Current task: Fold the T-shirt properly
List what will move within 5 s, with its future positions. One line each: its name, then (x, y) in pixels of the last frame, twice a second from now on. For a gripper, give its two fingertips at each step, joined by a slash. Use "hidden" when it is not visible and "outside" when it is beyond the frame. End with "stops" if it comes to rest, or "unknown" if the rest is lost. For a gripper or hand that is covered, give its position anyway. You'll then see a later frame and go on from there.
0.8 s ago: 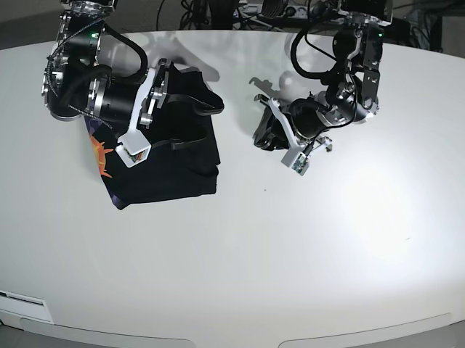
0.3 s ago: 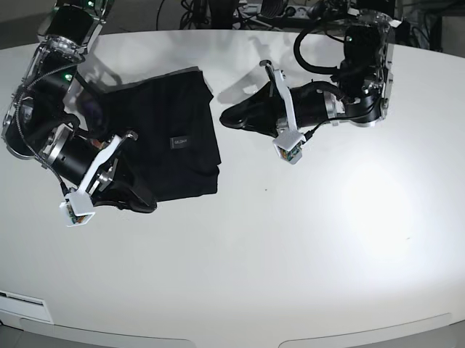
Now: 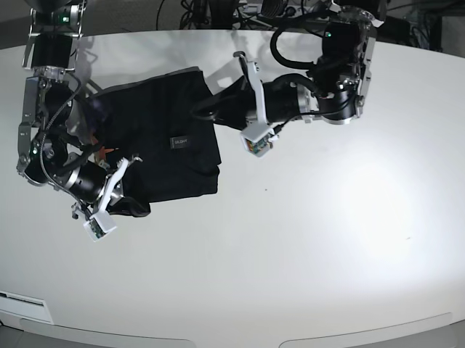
black printed T-shirt: (155, 138) (155, 138) (158, 148) (161, 155) (164, 157) (167, 159) (172, 155) (174, 151) stops
robot's left gripper: (193, 111)/(193, 111) (162, 85)/(162, 85) (184, 143)/(184, 142) (201, 196)/(200, 196) (251, 235)/(251, 235) (233, 201)/(233, 200) (206, 218)/(205, 218) (216, 220)/(216, 219) (233, 187)/(233, 186) (286, 102)/(286, 101) outside
robot's right gripper: (151, 213)/(150, 214) (136, 215)/(135, 216) (115, 154)/(115, 154) (102, 124)/(101, 124) (78, 169)/(77, 169) (99, 150)/(98, 151) (118, 128)/(117, 128) (109, 135)/(108, 135) (66, 136)/(65, 136) (37, 72)/(36, 73) (49, 12)/(48, 12)

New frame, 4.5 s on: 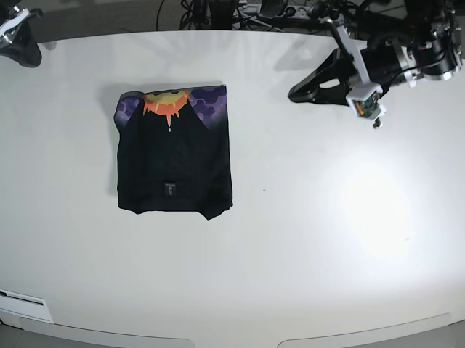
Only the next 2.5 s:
robot's left gripper: (289, 96)/(289, 95) outside outside outside (283, 12)/(283, 12) (288, 13)/(288, 13)
robot's right gripper: (38, 68)/(37, 68) (51, 7)/(50, 7) outside outside (161, 14)/(161, 14) (146, 8)/(145, 8)

